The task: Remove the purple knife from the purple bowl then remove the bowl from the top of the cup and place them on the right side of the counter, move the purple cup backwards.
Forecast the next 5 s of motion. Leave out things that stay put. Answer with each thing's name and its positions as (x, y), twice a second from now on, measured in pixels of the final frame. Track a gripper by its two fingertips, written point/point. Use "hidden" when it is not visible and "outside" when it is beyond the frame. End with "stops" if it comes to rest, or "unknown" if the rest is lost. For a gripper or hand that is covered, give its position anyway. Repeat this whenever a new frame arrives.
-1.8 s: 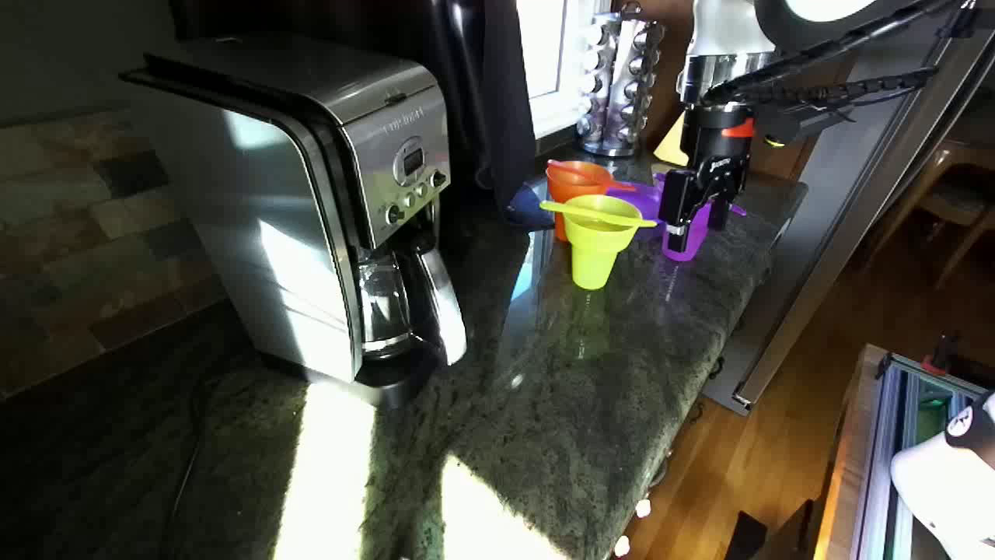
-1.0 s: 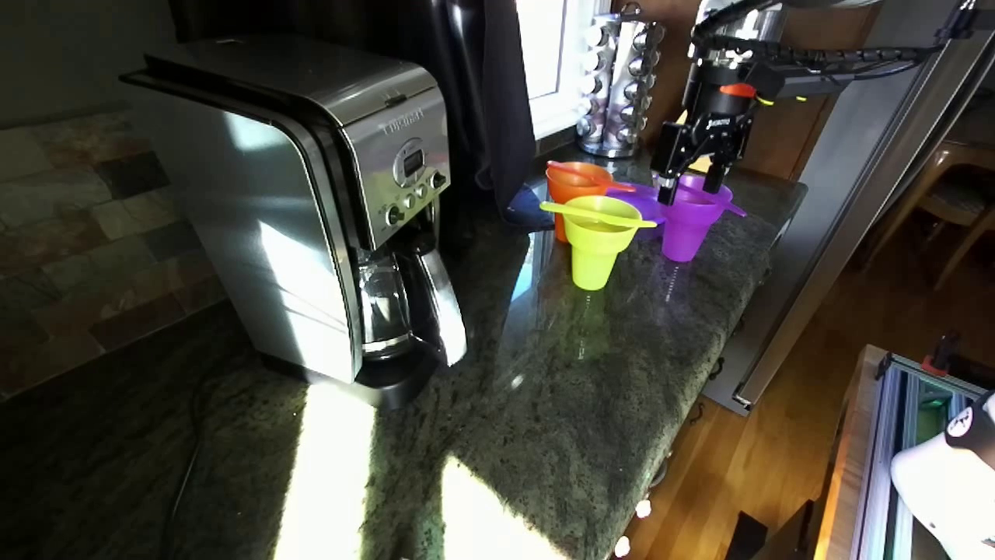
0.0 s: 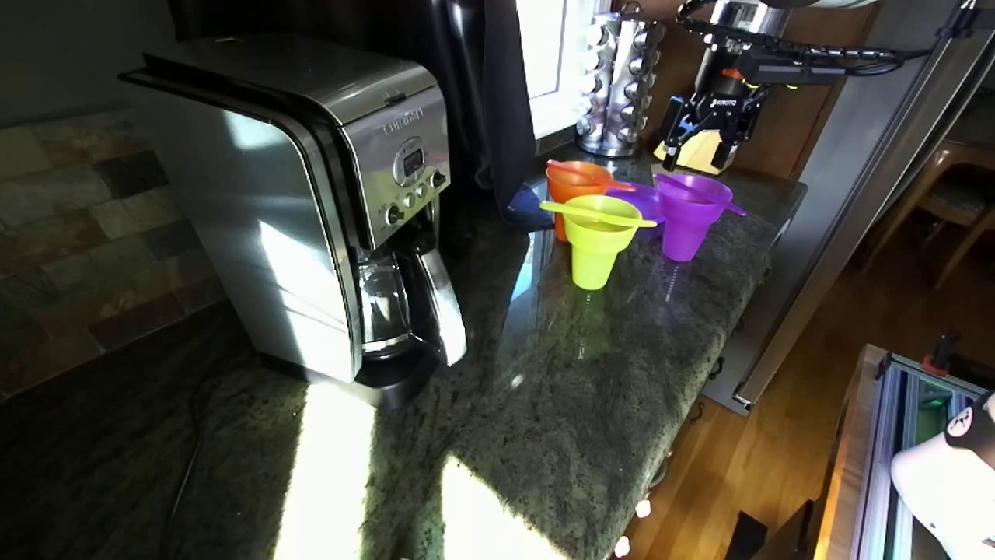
purple plastic knife: (700, 194) (700, 194) (700, 194) (700, 194) (699, 190) (701, 176) (704, 160) (705, 148) (706, 135) (698, 138) (688, 145)
gripper: (714, 167)/(670, 170) (713, 173)/(672, 179) (714, 178)/(676, 186) (701, 187)/(679, 192) (689, 191)/(682, 193) (692, 169)/(685, 170) (694, 160)/(687, 162) (707, 135)/(701, 137) (701, 127)/(697, 130) (687, 144)/(683, 147) (684, 147)/(680, 150)

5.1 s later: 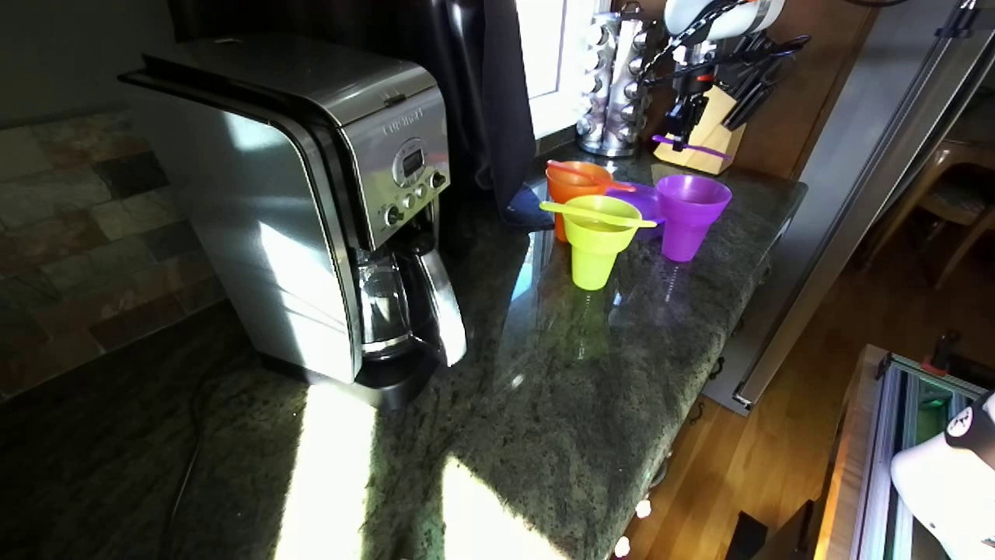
purple plastic knife: (687, 146) (676, 156) (664, 165) (653, 176) (646, 187) stops
gripper: (683, 147)/(679, 150) (673, 159)/(670, 162) (660, 170)/(657, 173) (648, 176)/(645, 179) (642, 178)/(637, 184) (652, 159)/(637, 169) (690, 145)/(672, 151) (720, 156)/(699, 164) (726, 158)/(714, 165) (718, 168)/(718, 177) (711, 185)/(715, 191)

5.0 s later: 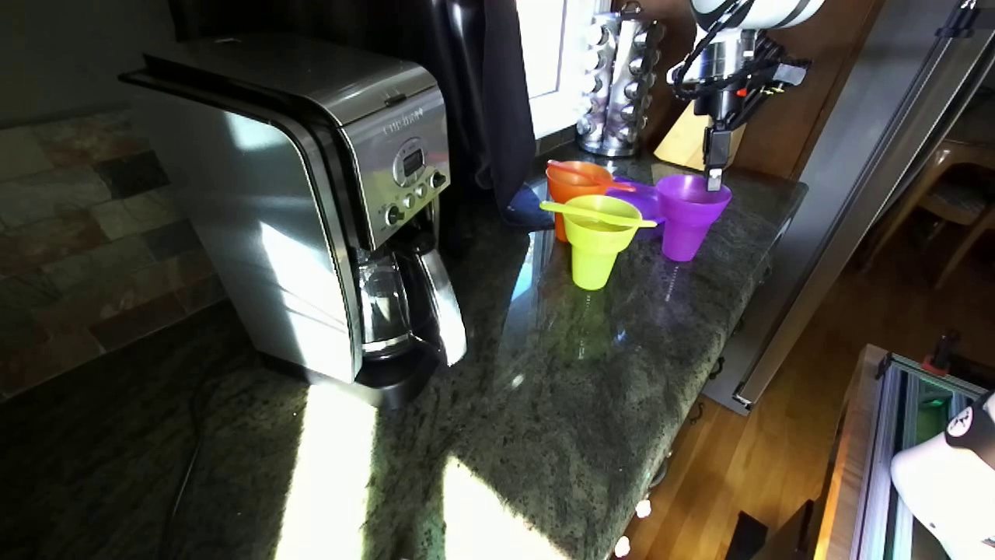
purple bowl: (693, 199) (708, 203) (715, 184) (721, 163) (725, 152) (707, 162) (682, 162) (665, 162) (672, 168) stops
gripper: (711, 185)/(715, 191) (706, 191)/(707, 192) (707, 186)/(707, 186) (719, 155)/(719, 155) (741, 145)/(741, 145) (730, 165)/(729, 165) (705, 159)/(704, 159) (689, 164)/(688, 163) (698, 171)/(697, 171) stops

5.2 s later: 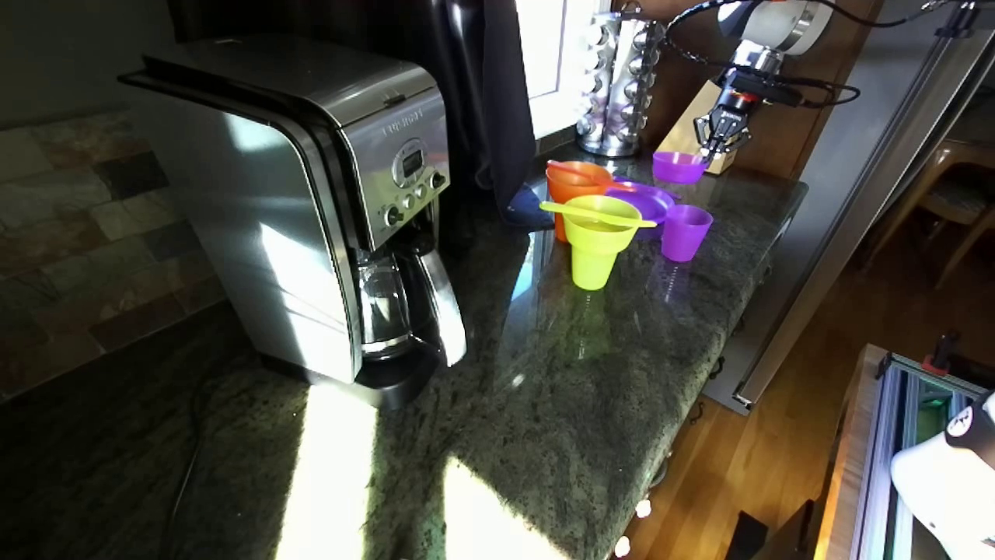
purple bowl: (679, 168) (691, 180) (701, 184) stops
gripper: (706, 169)/(705, 168) (718, 181)/(717, 181) (730, 186)/(728, 186) (736, 189)/(728, 187) (737, 186)/(706, 180) (745, 168)/(709, 162) (729, 166)/(700, 167) (707, 184)/(691, 190) (695, 193)/(697, 203) (687, 210)/(691, 216) (686, 209)/(686, 209)

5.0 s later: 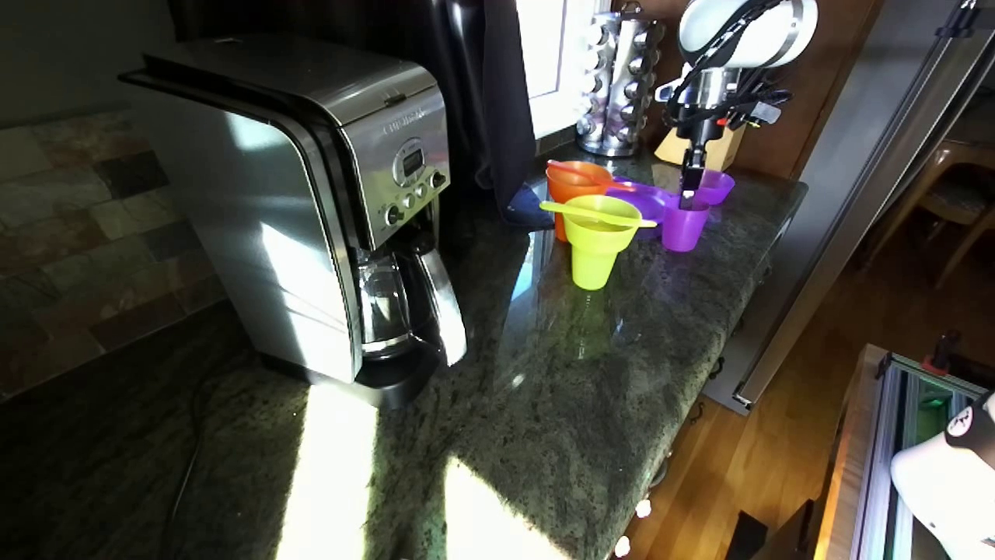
purple cup: (684, 224) (670, 169) (648, 122) (617, 119) (592, 140) (578, 163) (570, 171) (567, 175) stops
gripper: (686, 209)/(686, 209) (687, 159)/(686, 159) (666, 111)/(664, 111) (633, 105)/(632, 105) (606, 131)/(605, 131) (594, 155)/(593, 155) (584, 161)/(583, 161) (581, 165)/(580, 165) (584, 168)/(578, 169) (596, 150)/(575, 154) (631, 110)/(602, 114)

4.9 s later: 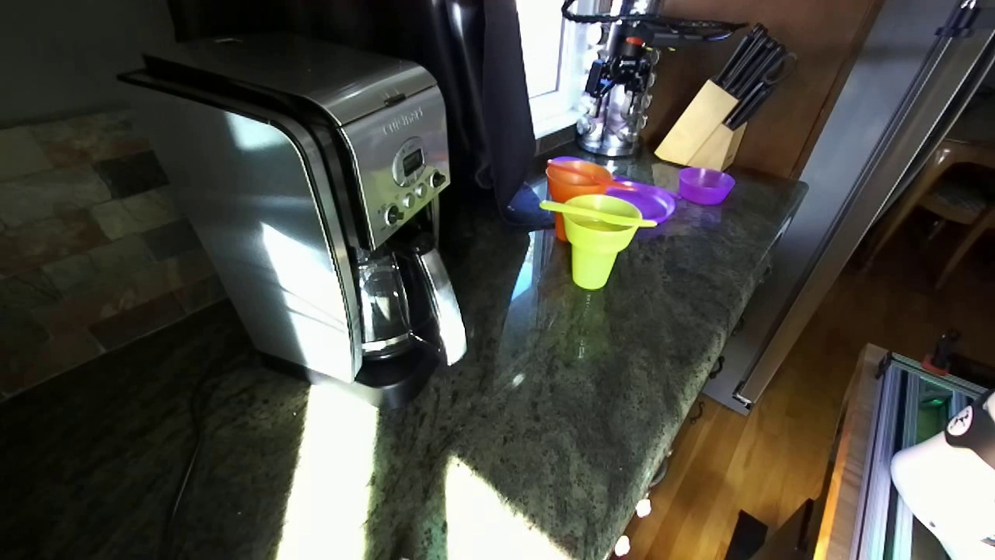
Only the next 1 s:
gripper: (625, 114)/(597, 117) (663, 101)/(633, 104) (685, 104)/(653, 108)

